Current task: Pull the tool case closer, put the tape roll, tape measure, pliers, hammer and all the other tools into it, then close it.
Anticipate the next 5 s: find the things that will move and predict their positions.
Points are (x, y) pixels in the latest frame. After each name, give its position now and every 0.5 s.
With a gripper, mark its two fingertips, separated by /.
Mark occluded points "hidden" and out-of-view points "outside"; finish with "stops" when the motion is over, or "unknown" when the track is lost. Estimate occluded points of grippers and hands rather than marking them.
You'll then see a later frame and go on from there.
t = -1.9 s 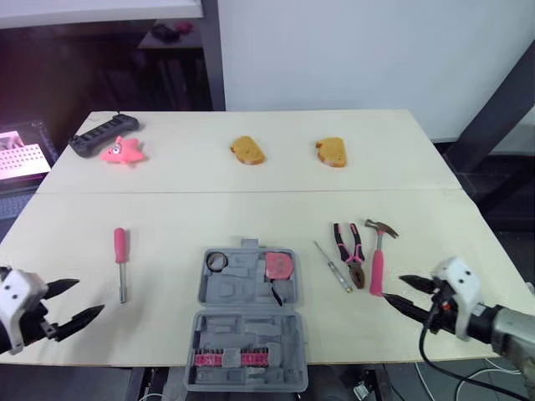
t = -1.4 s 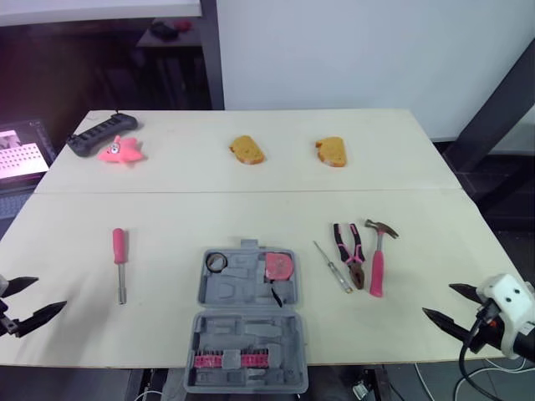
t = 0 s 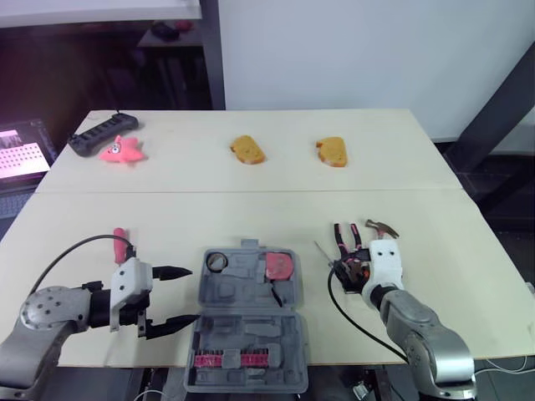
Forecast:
pink and black pliers: (351, 256) (350, 255) (353, 237) (266, 255) (229, 283) (237, 286) (238, 289) (232, 290) stops
left gripper: (193, 272)/(201, 316) (193, 276)/(201, 319) (190, 267)/(199, 309) (176, 277)/(184, 317) (157, 298)/(164, 340) (159, 292)/(167, 335) (160, 289)/(170, 331) (161, 289)/(171, 330) (161, 286)/(171, 327) (159, 281)/(169, 322) (158, 282)/(167, 323)
right gripper: (341, 272)/(367, 267) (349, 271)/(360, 268) (353, 255)/(364, 251) (283, 268)/(286, 255) (246, 287)/(247, 277) (250, 291)/(251, 282) (249, 294)/(250, 284) (244, 297)/(245, 283) (238, 297)/(239, 284) (232, 293)/(232, 289) (232, 293)/(232, 289)

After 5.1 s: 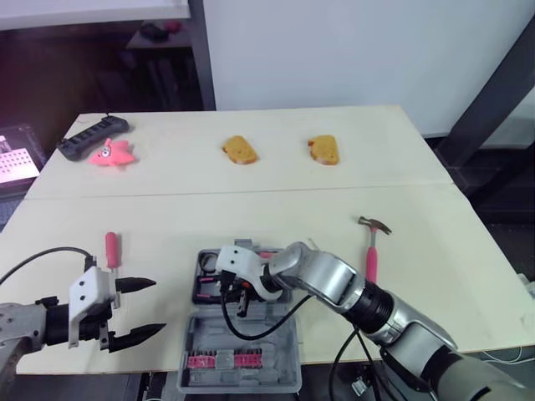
pink and black pliers: (232, 289) (233, 293) (238, 293) (238, 291) (240, 270) (242, 250) (244, 256) stops
gray tool case: (242, 320) (242, 324) (243, 325) (244, 322) (246, 298) (248, 274) (252, 281) stops
left gripper: (157, 282)/(166, 323) (157, 283)/(166, 324) (173, 297)/(176, 310) (200, 306)/(201, 308) (204, 284)/(206, 287) (209, 263)/(210, 266) (211, 272)/(212, 274) (210, 275)/(211, 277) (210, 276)/(211, 279) (199, 277)/(200, 280) (126, 272)/(132, 280)
right gripper: (232, 293)/(232, 289) (229, 298)/(230, 294) (274, 290)/(275, 285) (303, 315)/(304, 312) (296, 290)/(297, 287) (288, 266)/(289, 262) (291, 269)/(292, 266) (291, 278)/(292, 275) (290, 278)/(291, 275) (302, 275)/(303, 271) (364, 282)/(370, 273)

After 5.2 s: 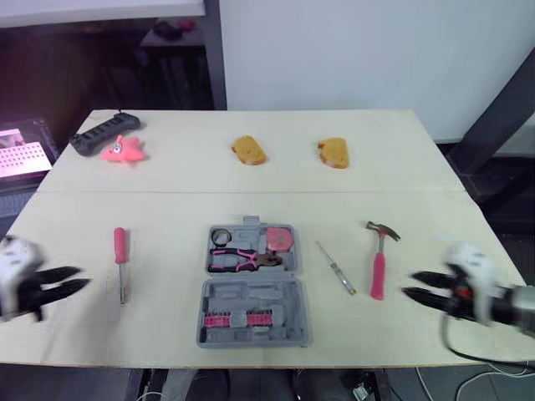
clear tester screwdriver: (336, 270) (336, 270) (336, 270) (336, 270) (335, 282) (334, 290) (333, 296) (332, 301) (332, 301) (330, 299) (324, 292)
left gripper: (82, 269)/(91, 280) (24, 276)/(53, 295) (123, 259)/(141, 288) (193, 269)/(203, 309) (197, 268)/(206, 309) (199, 266)/(208, 307) (199, 264)/(208, 304) (201, 264)/(209, 304) (204, 272)/(211, 312) (202, 268)/(211, 308) (202, 264)/(212, 303)
right gripper: (400, 289)/(409, 276) (442, 313)/(465, 287) (351, 277)/(375, 253) (318, 278)/(344, 264) (326, 282)/(337, 275) (329, 284)/(332, 273) (329, 286)/(329, 260) (333, 285)/(325, 257) (343, 278)/(320, 284) (331, 291)/(325, 291) (326, 288)/(321, 288)

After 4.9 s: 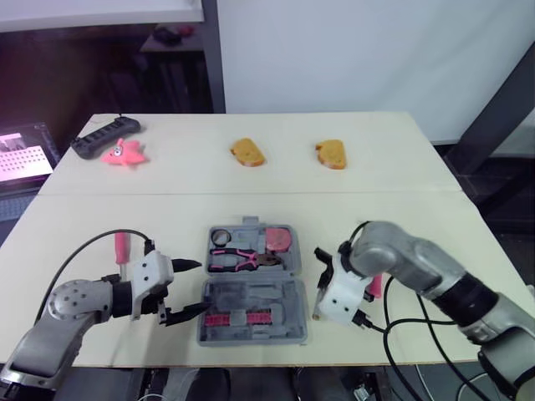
clear tester screwdriver: (323, 292) (330, 293) (333, 293) (331, 293) (331, 293) (330, 294) (329, 294) (322, 286) (285, 278) (243, 287) (239, 288)
left gripper: (202, 264)/(211, 303) (203, 263)/(213, 303) (204, 264)/(214, 304) (200, 261)/(209, 301) (193, 257)/(200, 298) (189, 264)/(191, 307) (186, 270)/(181, 316) (183, 269)/(180, 314) (172, 271)/(170, 315) (161, 277)/(159, 323) (160, 280)/(159, 328)
right gripper: (325, 287)/(319, 287) (329, 295)/(329, 292) (325, 298)/(329, 293) (317, 298)/(332, 293) (320, 305)/(346, 299) (323, 305)/(340, 301) (327, 306)/(334, 303) (320, 293)/(326, 290) (289, 280)/(293, 275) (255, 289)/(256, 284) (246, 290)/(247, 285)

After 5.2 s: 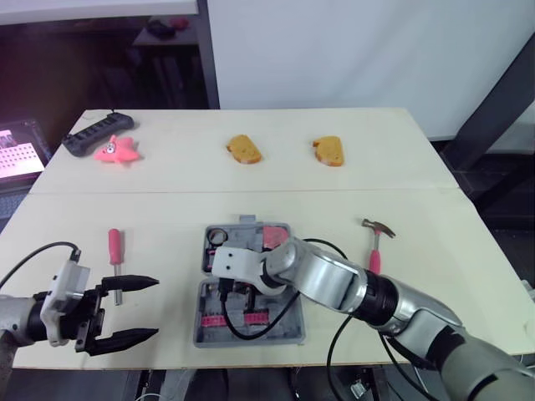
left gripper: (160, 282)/(159, 330) (161, 281)/(160, 328) (162, 280)/(161, 327) (162, 280)/(161, 327) (162, 280)/(162, 327) (155, 277)/(157, 321) (119, 273)/(129, 308) (83, 269)/(101, 296) (101, 260)/(117, 288) (165, 251)/(172, 291) (174, 251)/(181, 293)
right gripper: (242, 291)/(243, 286) (239, 289)/(240, 284) (237, 287)/(237, 282) (235, 290)/(236, 285) (231, 287)/(232, 283) (234, 272)/(238, 267) (300, 281)/(314, 272) (367, 290)/(390, 276) (389, 277)/(416, 264) (361, 252)/(390, 246) (360, 250)/(393, 250)

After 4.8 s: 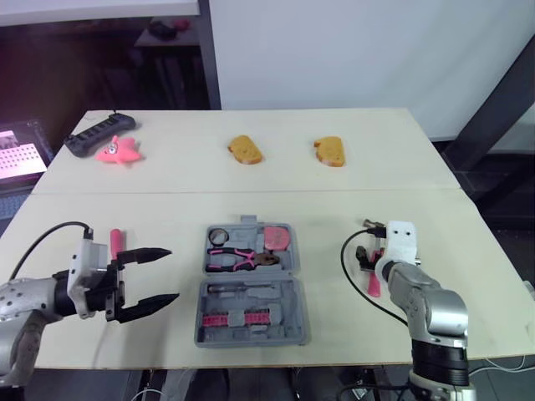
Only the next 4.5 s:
pink-handled hammer: (378, 256) (376, 255) (365, 270) (355, 285) (346, 297) (346, 297) (346, 297) (346, 297) (346, 293) (351, 277)
left gripper: (173, 252)/(180, 294) (176, 249)/(184, 291) (178, 247)/(185, 289) (180, 246)/(186, 287) (182, 245)/(188, 285) (183, 244)/(189, 284) (184, 245)/(190, 285) (183, 250)/(192, 290) (183, 249)/(192, 290) (191, 252)/(190, 299)
right gripper: (359, 253)/(394, 251) (361, 246)/(392, 247) (353, 258)/(376, 258) (344, 270)/(359, 269) (339, 279)/(344, 275) (344, 280)/(336, 256) (349, 279)/(328, 249) (351, 275)/(324, 279) (348, 280)/(343, 280) (358, 287)/(362, 280)

